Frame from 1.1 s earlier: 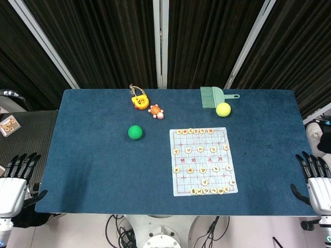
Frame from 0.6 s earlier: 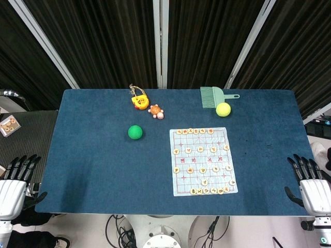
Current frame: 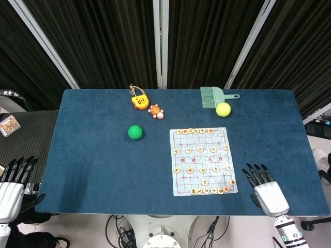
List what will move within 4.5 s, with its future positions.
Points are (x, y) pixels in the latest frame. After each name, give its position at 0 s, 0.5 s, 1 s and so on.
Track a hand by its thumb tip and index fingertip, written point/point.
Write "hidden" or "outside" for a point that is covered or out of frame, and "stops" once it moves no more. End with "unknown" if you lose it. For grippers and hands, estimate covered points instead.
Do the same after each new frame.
round wooden xiangqi piece: (220, 191) (220, 191) (220, 191) (220, 191) (220, 191) (223, 188) (241, 175) (239, 175) (235, 175) (231, 175)
left robot hand: (44, 195)/(38, 159) (43, 197)/(36, 161) (38, 198)/(30, 162) (35, 200)/(26, 164) (35, 200)/(26, 164) (35, 200)/(26, 164) (37, 199)/(28, 164) stops
right robot hand: (251, 195)/(243, 169) (232, 198)/(222, 178) (226, 196)/(219, 182) (223, 194)/(218, 184) (222, 194)/(218, 185) (226, 192)/(221, 182) (242, 178)/(239, 168) (240, 179)/(238, 169) (236, 179)/(233, 168) (233, 179)/(230, 168)

